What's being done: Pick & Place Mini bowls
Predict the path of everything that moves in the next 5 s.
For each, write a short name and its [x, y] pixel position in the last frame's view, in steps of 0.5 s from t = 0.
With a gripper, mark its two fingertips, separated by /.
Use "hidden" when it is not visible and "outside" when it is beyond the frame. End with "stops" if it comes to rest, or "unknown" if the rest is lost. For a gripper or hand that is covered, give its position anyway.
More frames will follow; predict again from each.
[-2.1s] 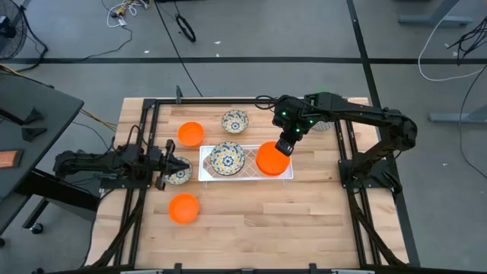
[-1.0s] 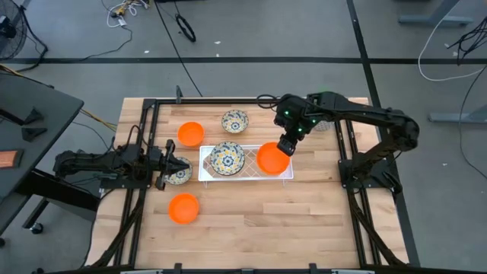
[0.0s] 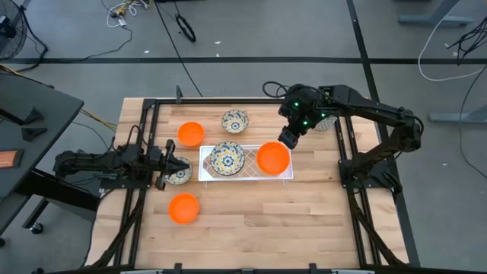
robot's right gripper: [279, 140]/[282, 136] [275, 137]/[278, 134] [272, 133]/[275, 130] [270, 126]/[274, 123] [260, 121]/[264, 119] [255, 114]/[259, 113] [251, 110]/[255, 109] [248, 108]/[253, 108] [251, 107]/[255, 106] [269, 127]/[270, 122] [279, 150]/[278, 144]

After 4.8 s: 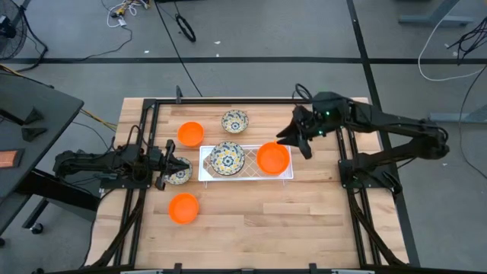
robot's right gripper: [277, 143]/[277, 137] [287, 153]/[286, 149] [304, 160]/[304, 160] [306, 156]/[306, 156] [310, 158]/[310, 158] [310, 159]/[310, 159] [311, 162]/[311, 162] [308, 165]/[308, 165] stops

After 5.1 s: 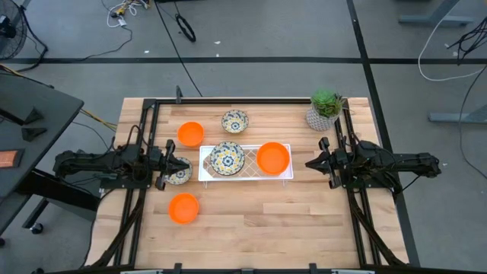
robot's left gripper: [188, 166]/[188, 167] [188, 166]/[188, 167] [188, 166]/[188, 167] [188, 164]/[188, 165] [178, 152]/[178, 153] [158, 128]/[158, 128] [147, 111]/[147, 111] [163, 102]/[163, 102] [167, 89]/[167, 89] [181, 87]/[181, 87] [198, 87]/[198, 87]

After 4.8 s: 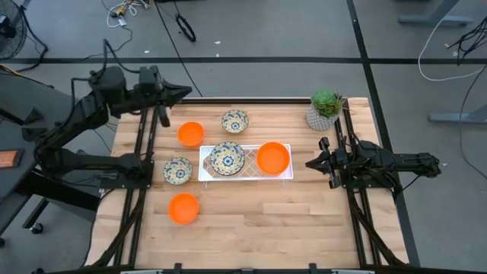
robot's left gripper: [191, 87]/[191, 87] [205, 82]/[205, 82] [203, 74]/[203, 74] [201, 72]/[201, 72] [206, 74]/[206, 74] [206, 65]/[206, 65] [209, 71]/[210, 71] [214, 81]/[214, 82] [216, 90]/[217, 90] [218, 94]/[222, 98] [222, 98]/[229, 105]

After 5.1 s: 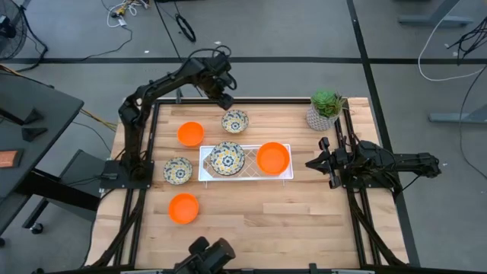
robot's left gripper: [222, 100]/[229, 106] [224, 105]/[231, 111] [223, 111]/[230, 117] stops

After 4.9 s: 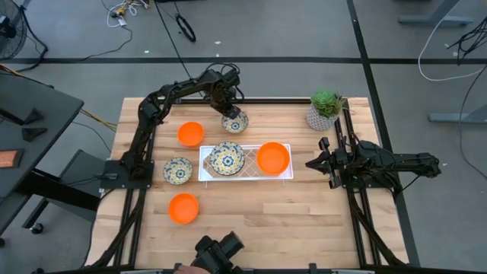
blue and yellow patterned bowl: [235, 122] [235, 122] [234, 121] [233, 121] [233, 117] [232, 109] [231, 101] [232, 122] [231, 141] [234, 149] [228, 155]
robot's left gripper: [225, 114]/[229, 117] [225, 114]/[228, 116] [227, 115]/[227, 115] [228, 115]/[228, 115] [225, 112]/[225, 112] [221, 102]/[221, 102] [222, 93]/[222, 93] [226, 109]/[226, 110] [226, 127]/[227, 128] [229, 136]/[229, 136] [223, 145]/[223, 145]

